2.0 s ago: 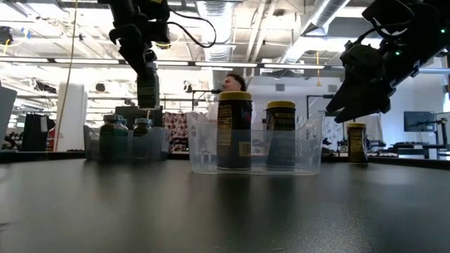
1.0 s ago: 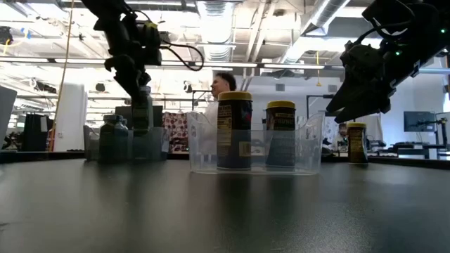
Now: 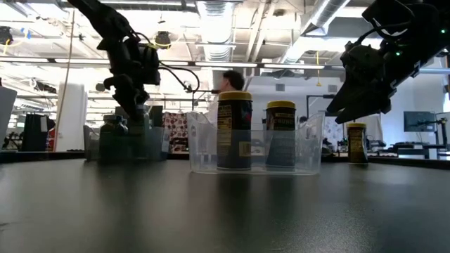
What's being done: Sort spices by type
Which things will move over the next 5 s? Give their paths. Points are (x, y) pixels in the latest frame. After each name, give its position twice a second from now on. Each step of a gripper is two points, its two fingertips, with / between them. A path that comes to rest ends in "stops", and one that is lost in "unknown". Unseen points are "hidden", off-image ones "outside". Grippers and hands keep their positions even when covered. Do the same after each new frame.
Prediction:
green spice jar with silver lid: (139, 129) (139, 133) (140, 136) stops
robot's left gripper: (142, 122)/(137, 120) (141, 129)/(136, 128) (141, 134)/(137, 133) (141, 135)/(138, 134) (141, 135)/(138, 134) (141, 136)/(138, 134) (141, 136)/(138, 134) (141, 135)/(137, 133) (141, 132)/(139, 130) (143, 112)/(141, 110) (141, 91)/(143, 87)

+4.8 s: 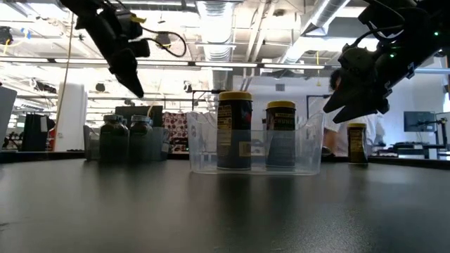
robot's left gripper: (142, 97)/(142, 94) (137, 87)/(146, 80) (147, 83)/(155, 76) (151, 78)/(164, 69) (151, 76)/(166, 66) (151, 75)/(167, 65) (152, 75)/(168, 64) (154, 75)/(168, 68) (143, 82)/(155, 79) (140, 81)/(151, 80) (141, 81)/(151, 80)
robot's right gripper: (323, 111)/(334, 122) (323, 111)/(334, 122) (324, 110)/(335, 122) (323, 111)/(334, 123) (322, 113)/(334, 123) (321, 113)/(334, 123) (311, 104)/(325, 114) (293, 65)/(306, 76) (314, 79)/(334, 83) (318, 94)/(339, 96) (316, 98)/(338, 100)

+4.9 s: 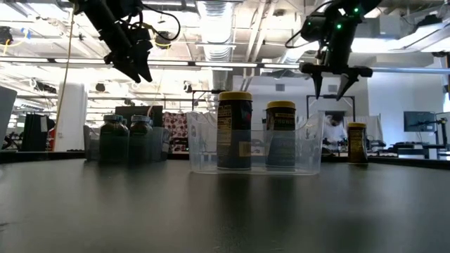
black spice canister with yellow lid: (357, 143) (357, 143) (357, 143) (357, 143) (357, 143) (357, 143) (357, 143) (357, 143) (349, 120) (351, 76) (325, 53)
robot's left gripper: (141, 81)/(151, 80) (141, 81)/(151, 80) (141, 80)/(151, 80) (144, 78)/(154, 78) (144, 78)/(154, 78) (142, 80)/(152, 79) (141, 81)/(150, 81) (141, 81)/(151, 80) (141, 81)/(151, 80) (149, 79)/(158, 75) (155, 71)/(158, 62)
robot's right gripper: (316, 99)/(337, 101) (315, 98)/(343, 101) (329, 107)/(360, 107) (340, 117)/(372, 116) (343, 119)/(376, 119) (339, 133)/(372, 131) (346, 138)/(373, 135) (350, 137)/(370, 135) (342, 118)/(362, 118) (345, 62)/(360, 70) (334, 36)/(338, 50)

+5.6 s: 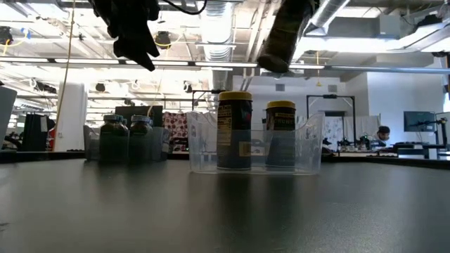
black spice canister with yellow lid: (285, 34) (290, 74) (290, 101) (288, 116) (284, 117) (280, 119) (282, 127) stops
robot's right gripper: (290, 15)/(285, 32) (298, 66)/(289, 75) (286, 86)/(279, 90) (289, 107)/(281, 109) (287, 107)/(279, 109) (282, 107)/(274, 110) (283, 115)/(275, 118) (288, 120)/(279, 122) (287, 118)/(278, 121) stops

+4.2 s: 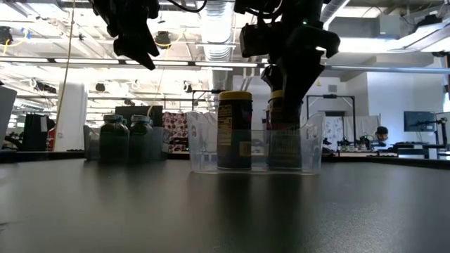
robot's left gripper: (154, 68)/(158, 57) (154, 68)/(158, 57) (154, 68)/(158, 57) (154, 68)/(158, 57) (154, 68)/(158, 57) (154, 68)/(158, 57) (155, 67)/(156, 57) (139, 83)/(133, 71) (127, 68)/(117, 54) (121, 49)/(109, 36) (119, 75)/(105, 59)
robot's right gripper: (287, 118)/(278, 122) (284, 117)/(277, 121) (285, 117)/(276, 121) (285, 83)/(276, 92) (307, 52)/(300, 67) (354, 93)/(352, 101) (365, 101)/(359, 108) (385, 118)/(378, 127) (381, 108)/(374, 120) stops

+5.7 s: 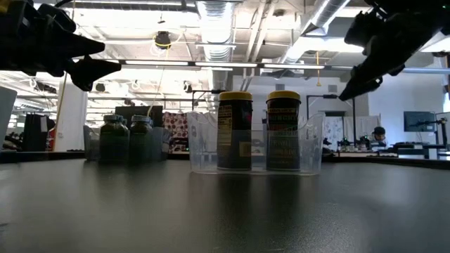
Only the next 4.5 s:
robot's right gripper: (348, 86)/(341, 100) (347, 80)/(336, 96) (348, 82)/(334, 100) (363, 62)/(345, 82) (373, 31)/(352, 53) (376, 54)/(355, 73) (375, 80)/(353, 92) (375, 95)/(354, 109) stops

